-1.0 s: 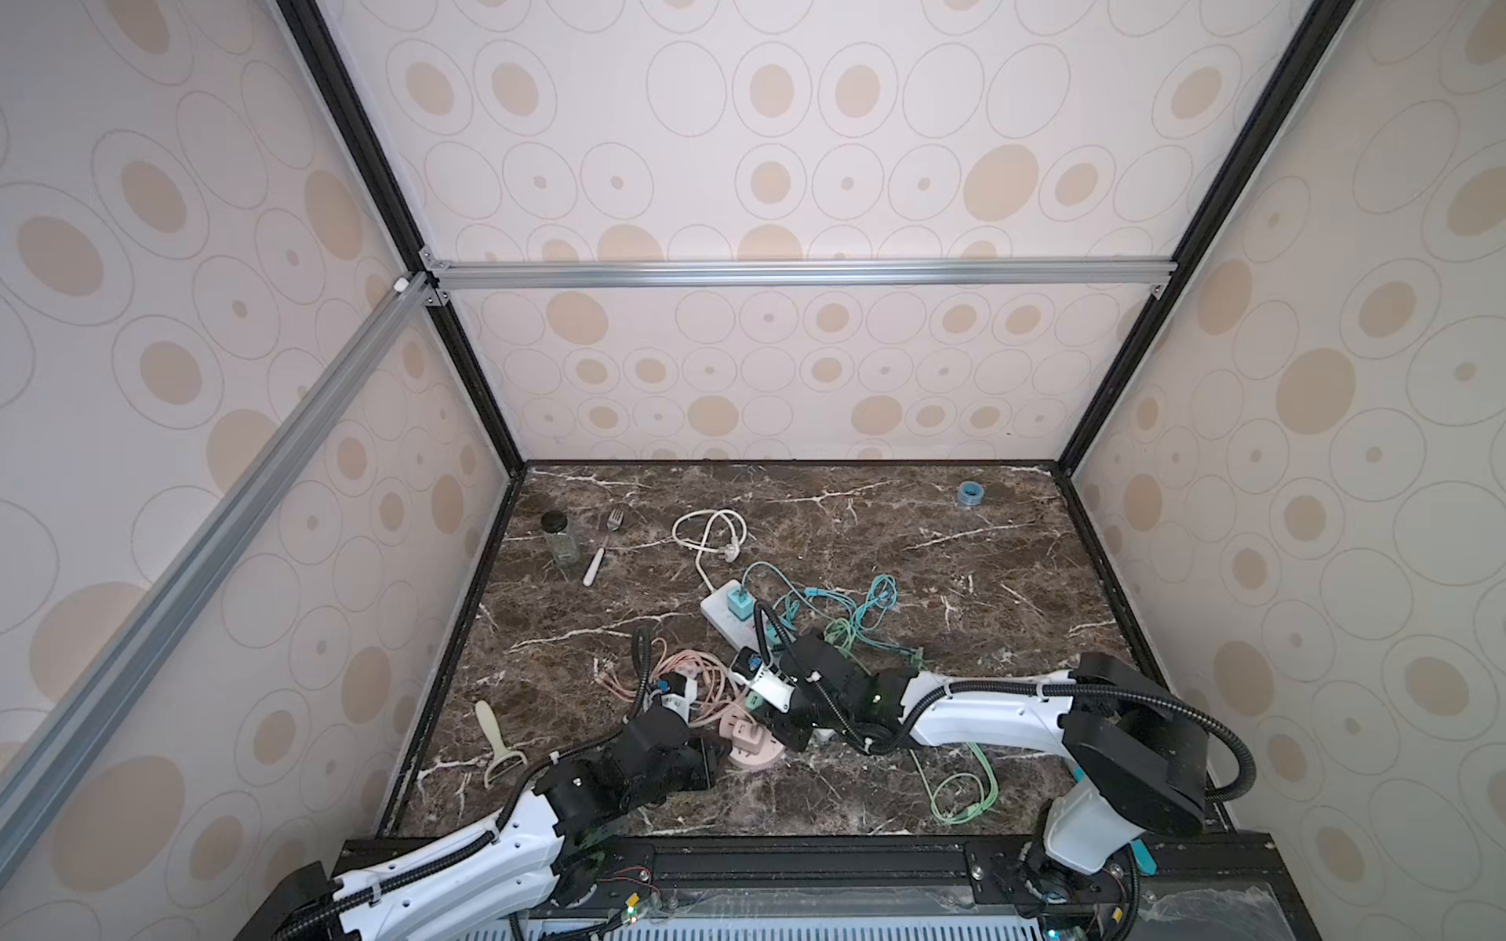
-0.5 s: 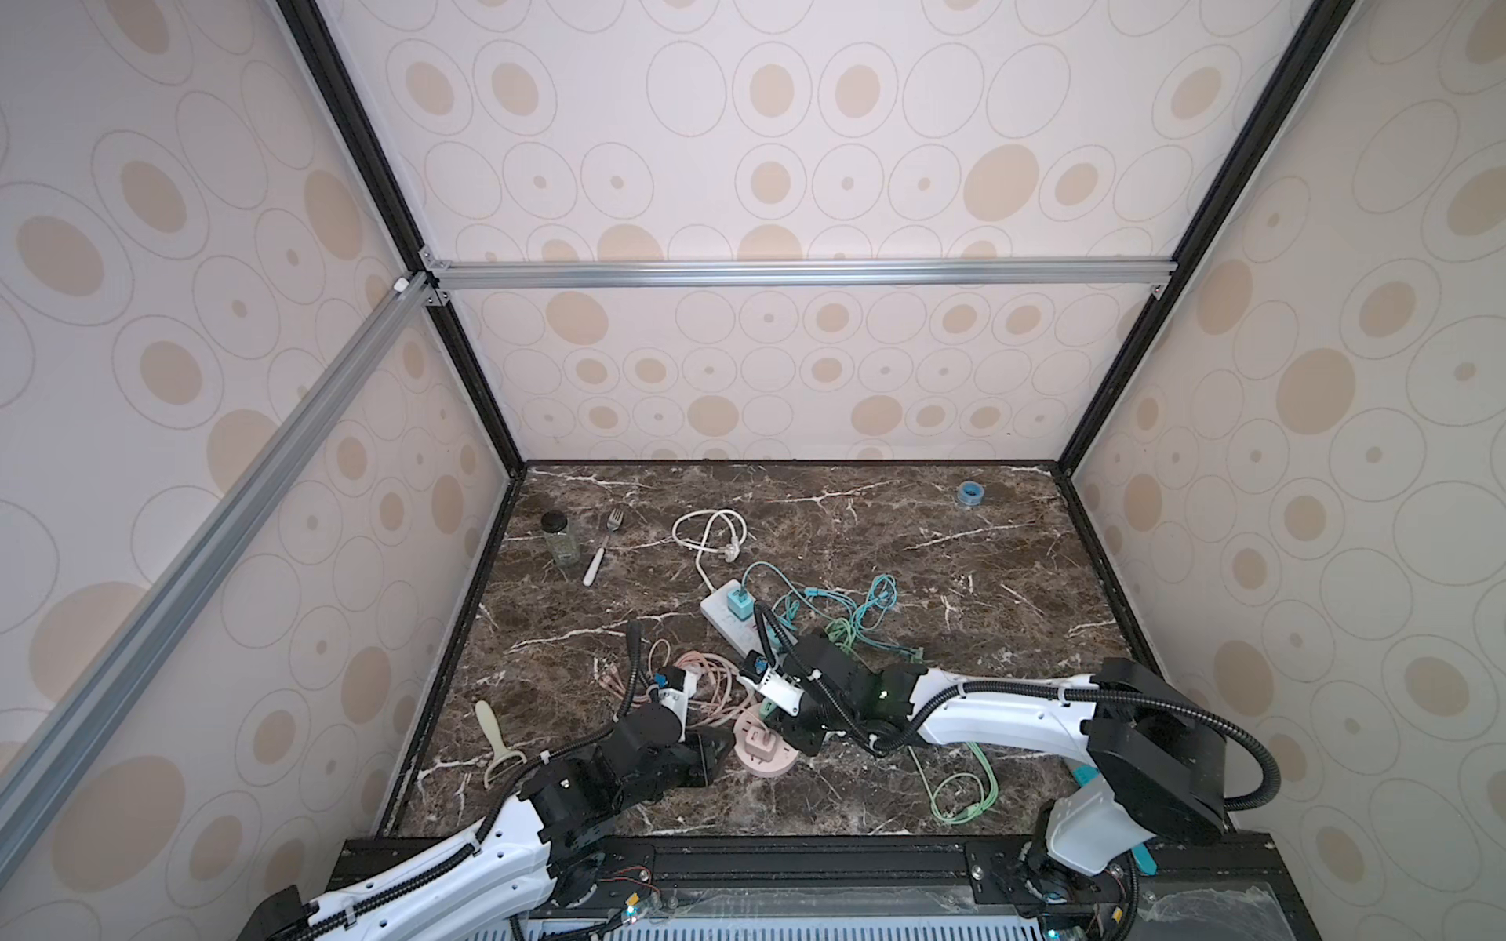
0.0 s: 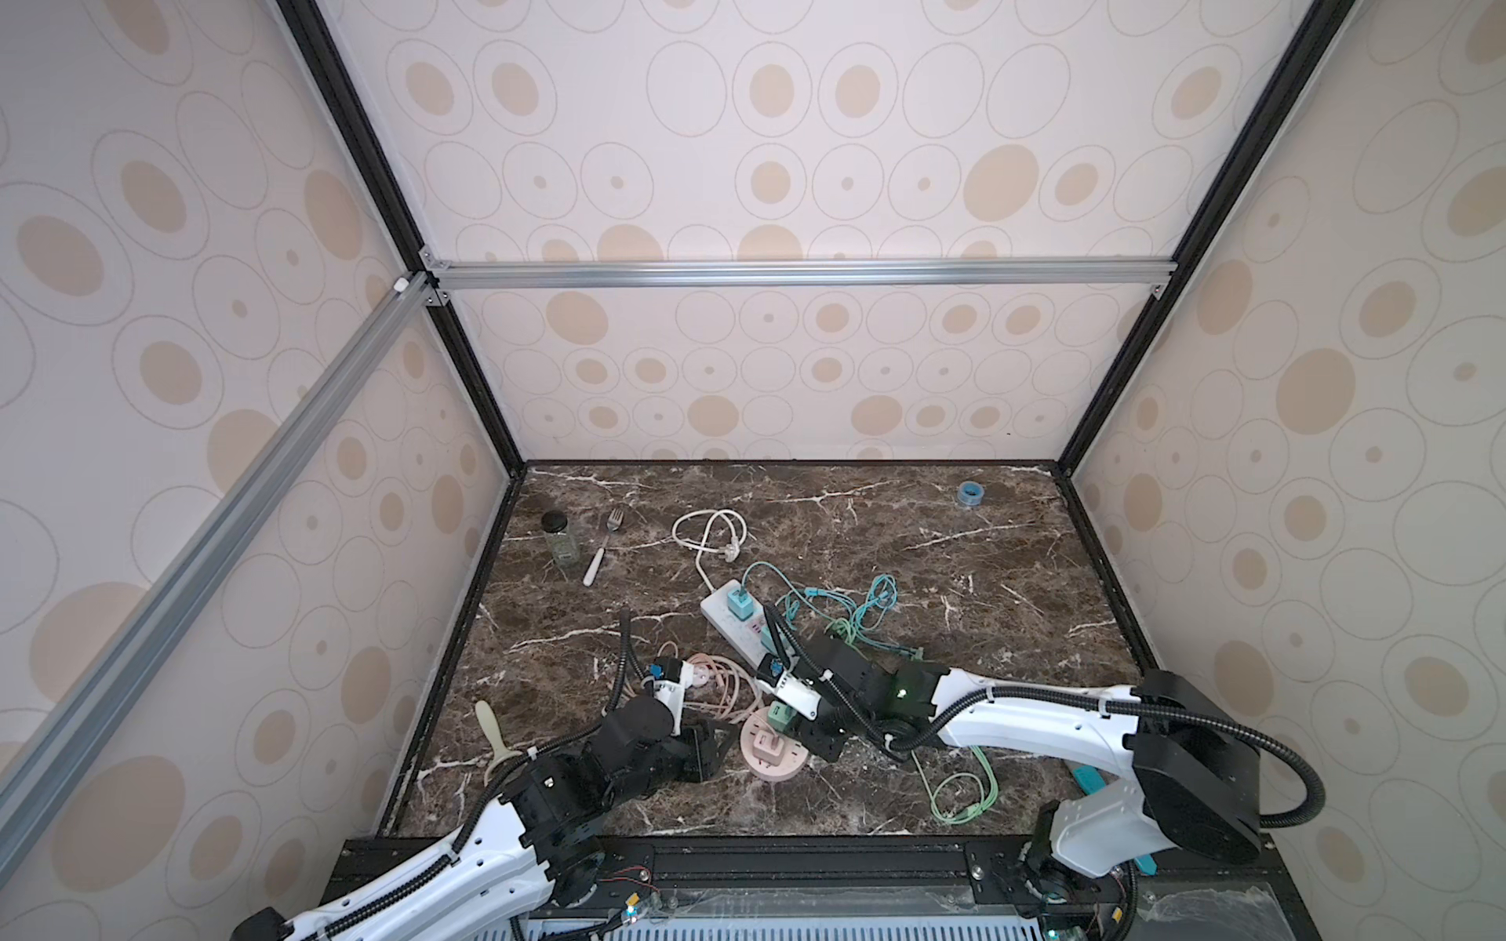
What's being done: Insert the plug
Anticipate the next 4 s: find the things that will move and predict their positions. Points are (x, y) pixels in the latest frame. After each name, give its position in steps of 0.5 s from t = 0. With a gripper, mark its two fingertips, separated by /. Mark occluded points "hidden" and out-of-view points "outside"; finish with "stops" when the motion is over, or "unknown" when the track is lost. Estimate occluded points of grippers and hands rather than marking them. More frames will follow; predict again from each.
left gripper: (722, 755)/(718, 729) (720, 741)/(715, 718) (704, 691)/(696, 665) (669, 645)/(657, 617) (641, 645)/(630, 619) (638, 636)/(627, 610) (640, 628)/(631, 602) stops
right gripper: (786, 729)/(798, 710) (817, 725)/(831, 708) (905, 670)/(903, 644) (957, 629)/(962, 601) (970, 631)/(977, 605) (961, 623)/(970, 598) stops

